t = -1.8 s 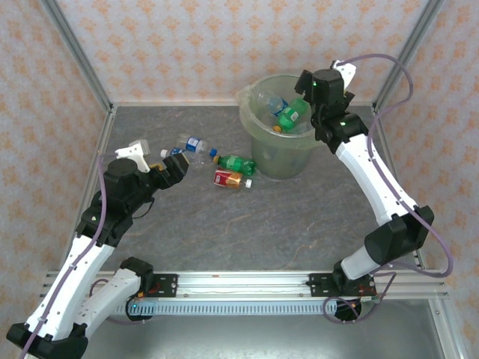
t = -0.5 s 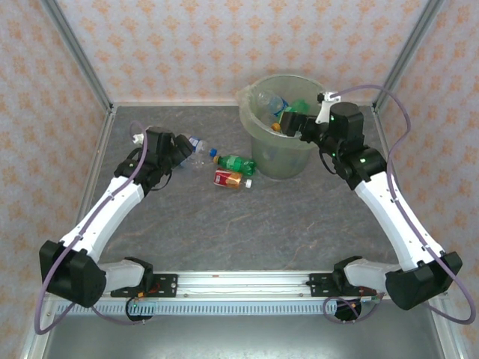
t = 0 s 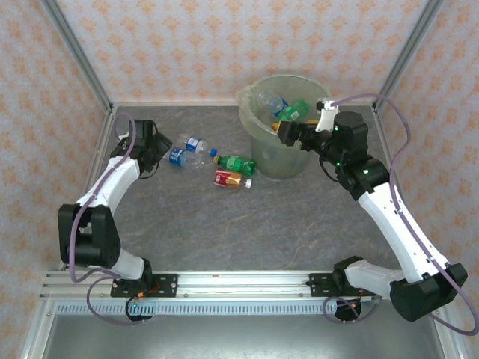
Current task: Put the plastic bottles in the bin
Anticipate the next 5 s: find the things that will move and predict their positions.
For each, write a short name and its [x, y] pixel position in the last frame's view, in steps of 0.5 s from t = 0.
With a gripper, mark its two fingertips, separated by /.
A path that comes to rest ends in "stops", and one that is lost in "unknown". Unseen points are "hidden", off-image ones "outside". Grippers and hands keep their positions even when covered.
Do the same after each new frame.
clear bottle with white cap and blue label: [184, 159] [184, 159] [184, 159] [186, 159] [188, 159] [193, 140] [207, 109] [250, 87] [289, 95] [298, 110] [297, 116]
robot's left gripper: [152, 159]/[164, 144] [153, 159]/[161, 145] [160, 160]/[167, 147] [164, 157]/[169, 148] [165, 154]/[167, 150] [158, 136]/[160, 131] [173, 97]/[176, 92] [218, 62]/[221, 57] [271, 68]/[276, 65] [272, 84]/[290, 75] [264, 78]/[287, 68]
robot's right gripper: [282, 123]/[307, 123] [280, 124]/[305, 124] [282, 127]/[308, 126] [284, 129]/[310, 128] [284, 132]/[310, 131] [284, 132]/[309, 131] [292, 124]/[319, 125] [308, 118]/[337, 123] [318, 117]/[349, 124] stops

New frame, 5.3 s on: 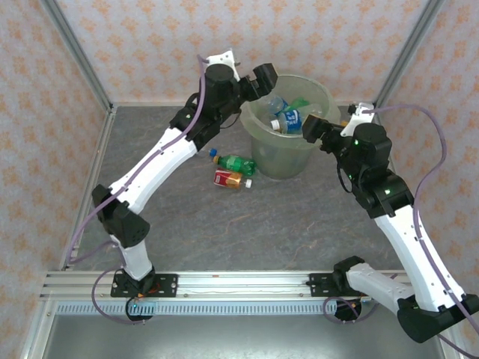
clear bottle with blue cap: [196, 145] [196, 145] [196, 145] [196, 145] [196, 145] [193, 146] [188, 156] [186, 162] stops
robot's left gripper: [244, 78]/[270, 68] [194, 112]/[217, 98] [179, 134]/[199, 118] [185, 150]/[201, 135] [188, 151]/[203, 136] [187, 153]/[201, 140] [183, 167]/[197, 157] [177, 178]/[193, 168] [176, 156]/[194, 148] [175, 156]/[194, 151] [178, 157]/[193, 154]
robot's right gripper: [311, 117]/[340, 123] [295, 115]/[322, 119] [281, 120]/[309, 119] [280, 122]/[308, 119] [280, 125]/[308, 123] [280, 126]/[307, 123] [271, 125]/[297, 123] [261, 125]/[286, 123] [261, 124]/[287, 122] [269, 123]/[295, 119] [269, 124]/[296, 121]

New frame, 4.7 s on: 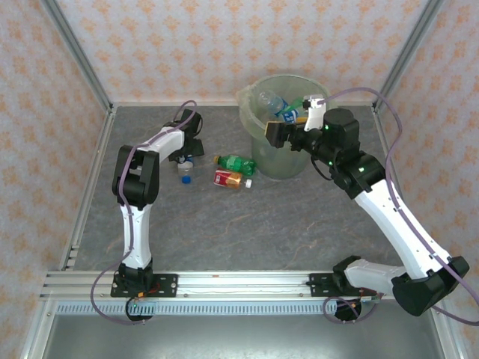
clear bottle with blue cap: [186, 162] [186, 165] [186, 148] [202, 125] [228, 95] [257, 87] [272, 85] [278, 87] [282, 90] [284, 97] [286, 105]
robot's left gripper: [175, 156]/[194, 152] [179, 159]/[193, 156] [178, 139]/[192, 134] [193, 112]/[207, 106] [221, 72]/[237, 67] [253, 69]/[268, 66] [265, 67]/[280, 65] [270, 67]/[284, 64] [276, 66]/[291, 64] [272, 67]/[297, 65] [254, 60]/[281, 56]
robot's right gripper: [269, 124]/[296, 120] [269, 124]/[296, 121] [273, 119]/[300, 118] [281, 110]/[309, 112] [286, 107]/[315, 111] [295, 105]/[325, 109] [299, 106]/[329, 110] [299, 108]/[330, 112] stops

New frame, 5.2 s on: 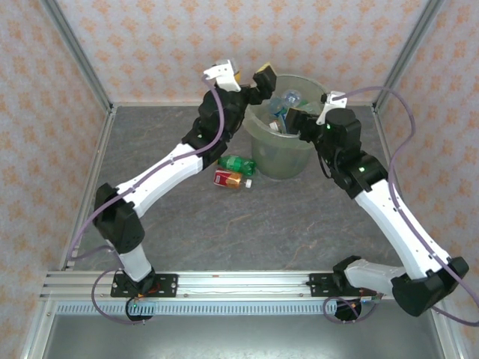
clear bottle with blue cap: [286, 105] [286, 105] [292, 102] [295, 101] stops
bottle with red and gold label: [232, 179] [232, 179] [232, 179] [232, 179] [232, 179] [232, 179] [232, 179] [232, 180] [231, 180] [230, 181] [225, 165]
robot's left gripper: [239, 69]/[267, 64] [204, 95]/[231, 87] [199, 107]/[225, 98] [193, 110]/[220, 101] [191, 117]/[217, 108] [187, 139]/[211, 127] [202, 173]/[217, 157] [211, 188]/[222, 170] [217, 188]/[228, 171] [218, 185]/[226, 171] [211, 172]/[219, 160]
robot's right gripper: [294, 110]/[319, 114] [294, 95]/[299, 96] [294, 84]/[299, 86] [295, 81]/[302, 84] [297, 79]/[311, 83] [298, 83]/[326, 91] [301, 92]/[329, 97] [304, 97]/[333, 101] [303, 102]/[332, 106] stops

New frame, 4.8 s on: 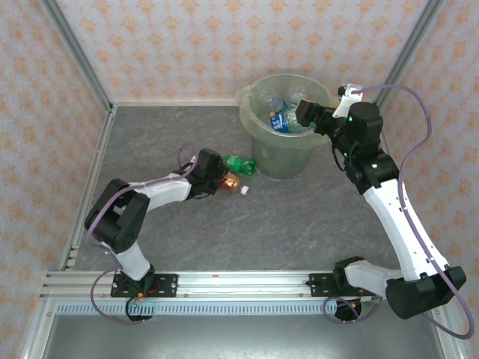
bottle with red and gold label: [230, 181] [223, 139] [237, 98] [265, 93] [268, 105] [270, 114] [269, 116] stops
robot's left gripper: [216, 182]/[224, 170] [202, 135]/[212, 123] [214, 90]/[230, 82] [254, 79]/[272, 76] [254, 90]/[282, 90] [258, 87]/[282, 87] [262, 94]/[276, 93] [259, 98]/[273, 96] [266, 94]/[281, 93] [260, 102]/[276, 101] [213, 99]/[241, 89]
robot's right gripper: [303, 102]/[332, 106] [305, 101]/[333, 105] [305, 101]/[333, 106] [305, 101]/[333, 106] [305, 101]/[333, 106] [305, 101]/[333, 106] [305, 101]/[333, 106] [307, 102]/[336, 107] [306, 104]/[334, 110] [305, 104]/[332, 110] [292, 105]/[318, 110]

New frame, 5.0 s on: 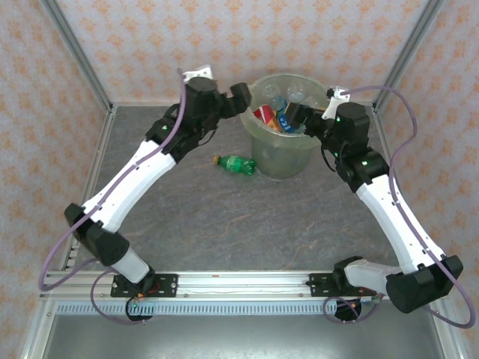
green bottle with yellow cap: [236, 164] [236, 164] [236, 164] [236, 164] [237, 165] [226, 152] [212, 117] [220, 89] [225, 82] [219, 85] [219, 86]
robot's left gripper: [214, 98]/[242, 89] [195, 149]/[213, 132] [212, 167]/[224, 149] [221, 166]/[232, 148] [226, 166]/[233, 154] [216, 154]/[221, 143] [201, 121]/[202, 109] [210, 93]/[206, 81] [218, 88]/[210, 76] [212, 91]/[203, 79] [212, 94]/[203, 82]
robot's right gripper: [292, 105]/[318, 110] [285, 103]/[313, 105] [288, 103]/[316, 104] [290, 102]/[319, 103] [291, 102]/[321, 103] [288, 102]/[317, 103] [273, 93]/[297, 94] [251, 88]/[269, 88] [226, 94]/[244, 91] [218, 88]/[235, 86] [218, 84]/[231, 82]

